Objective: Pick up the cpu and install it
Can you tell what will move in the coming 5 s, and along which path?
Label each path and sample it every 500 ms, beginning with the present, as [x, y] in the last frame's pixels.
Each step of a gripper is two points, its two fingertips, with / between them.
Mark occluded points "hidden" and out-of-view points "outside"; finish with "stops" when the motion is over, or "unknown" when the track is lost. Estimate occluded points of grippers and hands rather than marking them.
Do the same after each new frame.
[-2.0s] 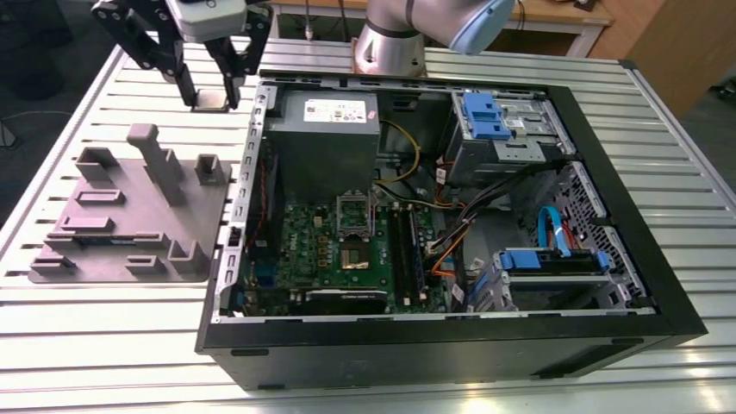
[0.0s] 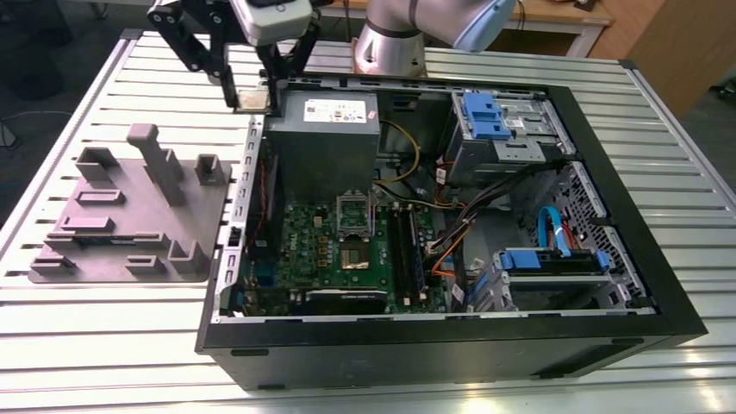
silver CPU chip: [253, 101] [267, 102] [272, 106] [276, 110] [281, 115] [295, 116] [309, 116] [323, 117] [337, 117] stops
gripper: [276, 110]/[239, 109] [289, 110]/[252, 109] [295, 113]/[258, 113] [296, 121]/[258, 120] [304, 123]/[266, 122] [318, 124]/[280, 123] [334, 124]/[297, 123] [347, 124]/[310, 124] [358, 125]/[321, 124] stops

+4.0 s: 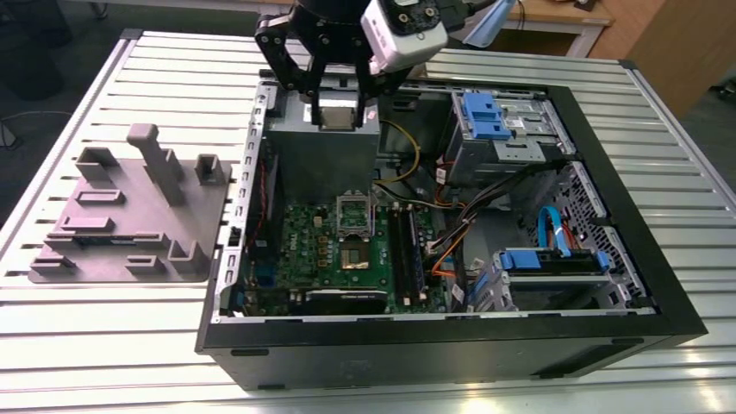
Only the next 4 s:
silver CPU chip: [337, 117] [338, 117] [338, 118] [338, 120] [341, 124] [344, 129] stops
gripper: [358, 125]/[321, 124] [358, 125]/[322, 124] [358, 125]/[322, 124] [359, 126]/[322, 126] [359, 132]/[323, 131] [364, 137]/[328, 136] stops

